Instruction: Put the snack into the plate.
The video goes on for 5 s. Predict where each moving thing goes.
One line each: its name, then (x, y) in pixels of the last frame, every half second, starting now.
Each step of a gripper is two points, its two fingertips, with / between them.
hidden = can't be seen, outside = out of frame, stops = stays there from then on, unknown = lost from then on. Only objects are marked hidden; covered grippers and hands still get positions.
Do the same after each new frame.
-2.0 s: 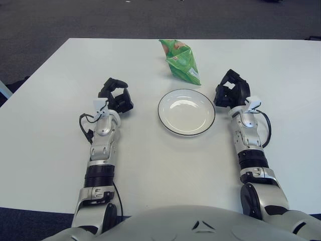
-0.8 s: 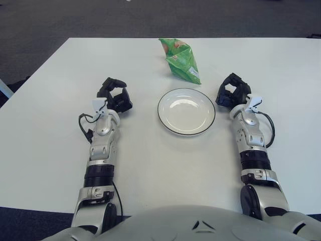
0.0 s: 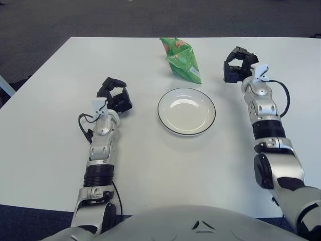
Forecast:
right gripper: (225, 62)/(227, 60) (220, 55)/(222, 53) (211, 43)/(216, 39) (203, 42)/(208, 36) (190, 45)/(195, 36) (179, 51)/(183, 40) (174, 62)/(175, 50) (174, 69)/(173, 56) (176, 71)/(175, 59) (178, 73)/(177, 62) (183, 71)/(181, 60)

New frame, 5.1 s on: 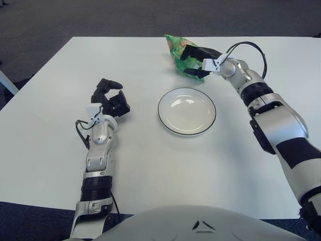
green snack bag: (186, 58) (196, 60) (208, 67) (216, 71) stops
right gripper: (184, 71)/(182, 60) (202, 70)/(197, 59) (217, 78)/(210, 67) (228, 83)/(219, 71) (229, 77)/(222, 64) (229, 54)/(226, 40) (231, 41)/(234, 32) (214, 51)/(219, 43) (206, 73)/(207, 65) (201, 79)/(198, 70) (205, 81)/(199, 71)

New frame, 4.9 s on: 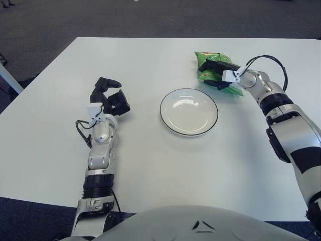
green snack bag: (217, 72) (221, 72) (226, 71) (231, 72) (234, 73) (237, 74) (238, 73) (235, 69) (229, 61) (221, 55) (209, 54)
right gripper: (204, 81)/(199, 71) (208, 82)/(202, 71) (214, 88)/(207, 73) (219, 96)/(213, 76) (225, 93)/(221, 79) (228, 89)/(226, 79) (228, 85)/(228, 75) (225, 74)/(227, 64) (221, 60)/(225, 49) (217, 50)/(221, 39) (210, 46)/(213, 35)

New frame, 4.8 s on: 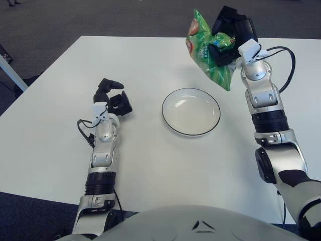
green snack bag: (211, 52) (207, 56) (201, 61) (200, 76) (202, 86) (204, 93) (205, 98) (206, 98) (207, 94) (208, 88) (208, 84)
right gripper: (210, 46)/(214, 34) (211, 47)/(213, 36) (210, 50)/(210, 41) (213, 64)/(208, 55) (214, 73)/(208, 64) (215, 80)/(208, 71) (216, 84)/(208, 76) (217, 85)/(209, 77) (218, 80)/(211, 72) (219, 75)/(213, 66) (220, 71)/(214, 62)

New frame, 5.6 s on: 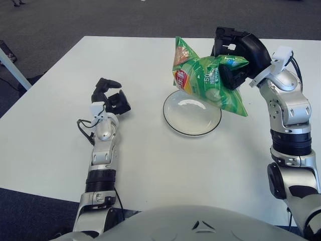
green snack bag: (209, 78) (206, 81) (203, 84) (199, 87) (199, 90) (201, 91) (200, 93) (198, 92) (200, 89) stops
right gripper: (221, 66)/(216, 57) (216, 70)/(211, 61) (211, 75)/(207, 65) (206, 82)/(202, 72) (208, 89)/(204, 79) (211, 93)/(205, 85) (219, 99)/(202, 87) (226, 103)/(195, 83) (230, 96)/(194, 73) (243, 84)/(205, 58) (258, 68)/(210, 45)

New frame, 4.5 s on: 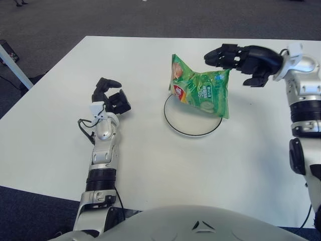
right gripper: (243, 84)/(205, 58) (258, 68)/(210, 45) (240, 39)/(218, 32) (238, 36)/(218, 31) (237, 36)/(217, 31) (235, 37)/(216, 32) (241, 63)/(233, 61) (242, 74)/(239, 73) (240, 75)/(237, 73) (238, 76)/(235, 74) (235, 82)/(234, 80)

